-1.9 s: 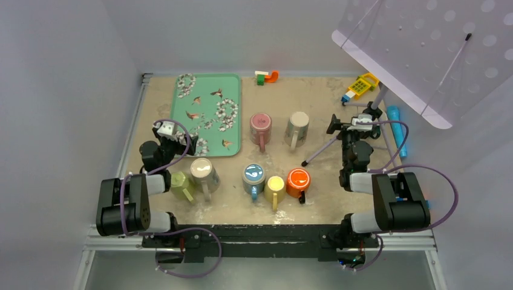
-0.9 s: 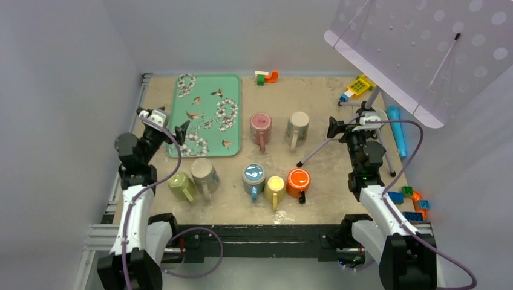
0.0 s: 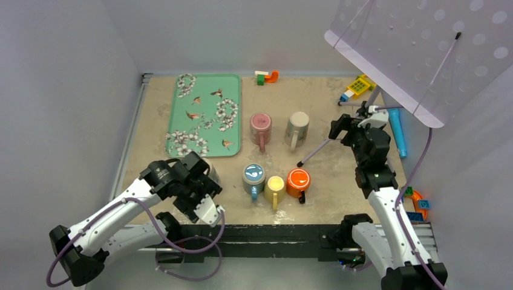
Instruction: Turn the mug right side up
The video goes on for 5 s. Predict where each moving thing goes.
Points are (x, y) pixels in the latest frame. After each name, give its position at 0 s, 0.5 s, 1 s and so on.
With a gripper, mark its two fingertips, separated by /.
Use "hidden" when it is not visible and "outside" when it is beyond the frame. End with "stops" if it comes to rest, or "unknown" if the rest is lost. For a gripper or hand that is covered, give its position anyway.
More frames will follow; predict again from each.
beige floral mug: (205, 175) hidden hidden hidden (215, 130) (213, 121) (219, 110) hidden hidden (214, 127) (214, 127)
robot's left gripper: (209, 187)/(194, 205) (213, 192)/(201, 200) (216, 182)/(213, 185) (217, 133)/(219, 138) (214, 105)/(216, 108) (216, 103)/(218, 106) (168, 101)/(194, 111) (159, 112)/(185, 123) (158, 112)/(184, 125) (175, 130)/(190, 154) (195, 193)/(185, 212)
robot's right gripper: (333, 121)/(357, 126) (329, 125)/(353, 127) (328, 128)/(351, 128) (319, 131)/(341, 127) (261, 141)/(269, 119) (224, 132)/(224, 129) (219, 101)/(221, 99) (217, 140)/(217, 138) (214, 137)/(214, 125) (220, 129)/(226, 109) (258, 115)/(273, 99)

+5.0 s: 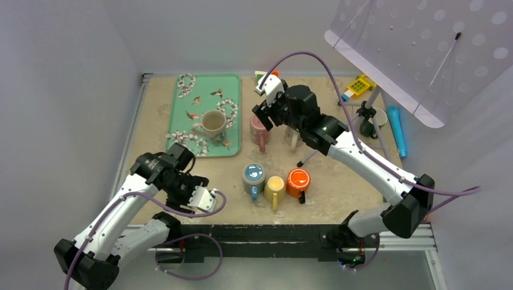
light green mug: hidden hidden hidden (211, 140) (213, 140) (217, 115) (228, 87) (234, 83) (236, 85) (238, 86) (243, 87)
robot's left gripper: (195, 192)/(186, 212) (196, 191)/(187, 204) (195, 176)/(194, 179) (211, 126)/(213, 129) (223, 119)/(225, 122) (202, 103)/(221, 117) (172, 90)/(197, 99) (162, 101)/(184, 102) (162, 127)/(177, 128) (167, 131)/(175, 132) (164, 128)/(173, 131)
robot's right gripper: (258, 114)/(273, 98) (254, 122)/(267, 106) (251, 124)/(264, 108) (239, 147)/(247, 123) (228, 163)/(227, 144) (220, 126)/(221, 124) (238, 102)/(238, 101) (240, 95)/(240, 93) (242, 98)/(242, 97) (243, 95)/(243, 94) (249, 102)/(250, 100)

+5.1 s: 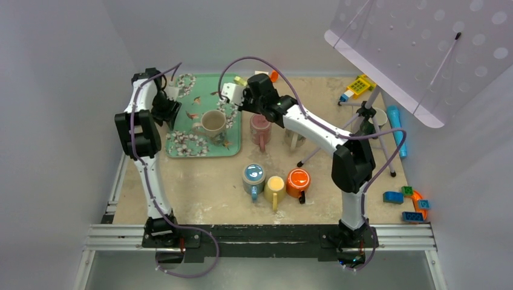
beige floral mug: (214, 127) (214, 127) (213, 128) (197, 142) (185, 158) (183, 163) stops
light green mug: (244, 87) (249, 87) (250, 87) (243, 93) (230, 107) (223, 119) (219, 124) (213, 126) (205, 120) stops
green floral tray: (205, 115) (205, 116) (204, 117) (193, 129) (183, 142) (181, 146) stops
robot's left gripper: (163, 126)/(173, 129) (170, 119)/(174, 121) (169, 120)/(172, 122) (156, 131)/(158, 132) (144, 145)/(147, 147) (147, 124)/(157, 129) (198, 115)/(204, 129) (207, 123)/(210, 131) (199, 115)/(200, 118) stops
robot's right gripper: (250, 100)/(250, 98) (256, 101)/(256, 99) (256, 99)/(257, 97) (250, 104)/(250, 102) (238, 117)/(239, 115) (231, 130)/(230, 128) (226, 139)/(225, 137) (223, 139)/(223, 137) (222, 134)/(221, 114) (218, 86)/(231, 72) (216, 107)/(216, 107)

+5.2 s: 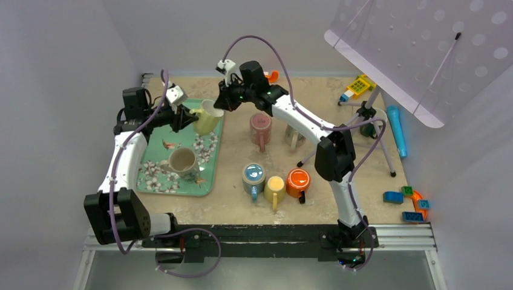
light green mug: (208, 117) (207, 124) (208, 111) (209, 106) (209, 106) (209, 106) (209, 106) (209, 106) (209, 106) (209, 106) hidden
blue butterfly mug: (254, 179) (254, 179) (254, 179) (254, 179) (254, 179) (254, 179) (254, 179) (254, 179) (253, 148) (244, 108) (203, 106)
robot's left gripper: (196, 114)/(198, 117) (178, 103)/(193, 118) (176, 103)/(192, 116) (182, 106)/(197, 120) (193, 121)/(208, 137) (192, 127)/(208, 142) (194, 127)/(209, 142) (195, 128)/(210, 143) (202, 121)/(213, 137) (208, 104)/(209, 126) (210, 119)/(210, 121)
robot's right gripper: (215, 106)/(215, 106) (212, 113)/(213, 112) (215, 100)/(216, 100) (210, 84)/(229, 73) (237, 142)/(254, 128) (238, 212)/(256, 203) (251, 200)/(264, 198) (255, 186)/(259, 185) (251, 157)/(255, 155) (230, 125)/(234, 122) (206, 129)/(211, 123)

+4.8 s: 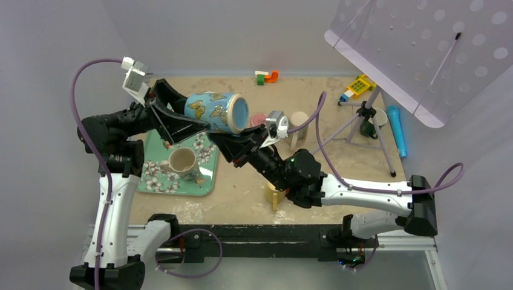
blue butterfly mug: (216, 113) (187, 99) (164, 106) (166, 114) stops
pink patterned mug: (261, 130) (261, 130) (261, 130) (261, 130) (261, 130) (261, 130) (256, 127) (240, 93) (213, 89) (183, 79) (164, 131)
robot's left gripper: (210, 109)/(209, 123) (192, 89)/(194, 90) (170, 106)/(172, 107) (175, 115)/(176, 116) (171, 107)/(182, 114) (164, 92)/(179, 104) (176, 107)/(192, 120) (199, 107)/(208, 121) (205, 97)/(207, 104) (185, 89)/(187, 90) (166, 137)/(168, 138)
robot's right gripper: (212, 131)/(215, 127) (214, 122)/(234, 112) (239, 132)/(261, 124) (244, 136)/(268, 128) (256, 142)/(278, 137) (258, 144)/(274, 141) (259, 138)/(262, 137) (248, 98)/(250, 97) (215, 112)/(217, 110) (215, 122)/(229, 112) (241, 129)/(262, 121)

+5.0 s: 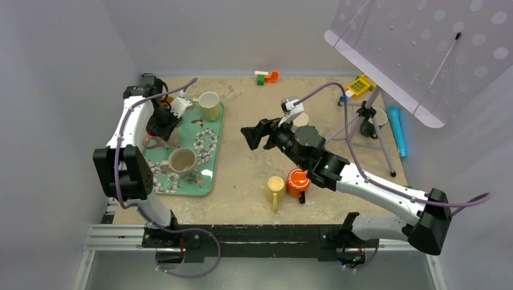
cream and teal coral mug: (297, 130) (297, 130) (297, 130) (290, 127) (276, 109) (257, 96) (254, 102) (242, 102) (242, 100) (230, 99) (203, 121)
robot's left gripper: (166, 138)/(167, 139) (164, 140)/(167, 143) (160, 123)/(168, 131) (173, 123)/(183, 133) (195, 117)/(205, 132) (211, 109)/(215, 130) (215, 105)/(220, 121) (221, 107)/(222, 122) (220, 112)/(220, 129) (221, 114)/(222, 116) (198, 122)/(200, 124)
robot's right gripper: (242, 129)/(262, 121) (269, 129)/(293, 128) (283, 142)/(301, 143) (293, 141)/(296, 141) (271, 119)/(275, 118) (239, 123)/(240, 120) (232, 132)/(234, 129) (236, 118)/(237, 115) (240, 120)/(242, 117) (220, 126)/(225, 117) (245, 124)/(265, 118)

